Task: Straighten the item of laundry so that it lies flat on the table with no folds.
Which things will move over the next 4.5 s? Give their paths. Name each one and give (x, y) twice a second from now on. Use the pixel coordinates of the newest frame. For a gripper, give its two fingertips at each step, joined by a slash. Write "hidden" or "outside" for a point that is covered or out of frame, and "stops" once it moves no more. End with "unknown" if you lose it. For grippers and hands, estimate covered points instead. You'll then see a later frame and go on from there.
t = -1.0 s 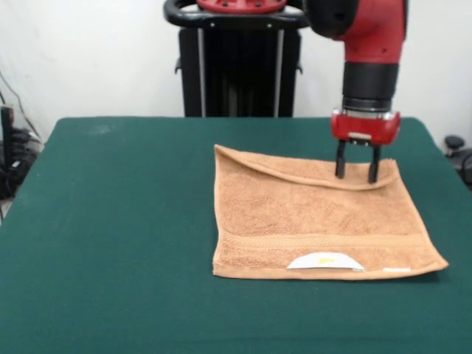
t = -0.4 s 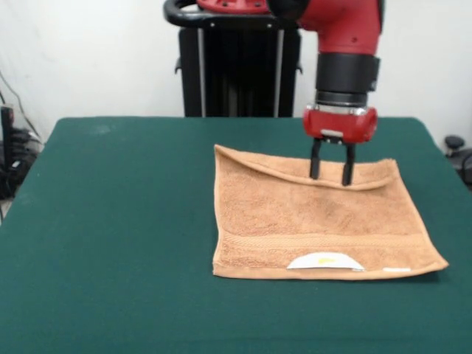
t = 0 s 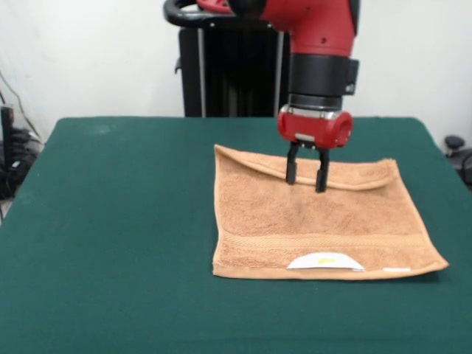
gripper: (318, 190)/(296, 184) (334, 199)/(313, 192) (340, 202)/(319, 196) (339, 204)/(319, 197) (339, 205)/(320, 197) (342, 191)/(322, 183) (343, 166)/(323, 159) (349, 163)/(330, 155) (344, 135)/(325, 126) (326, 105)/(306, 96)

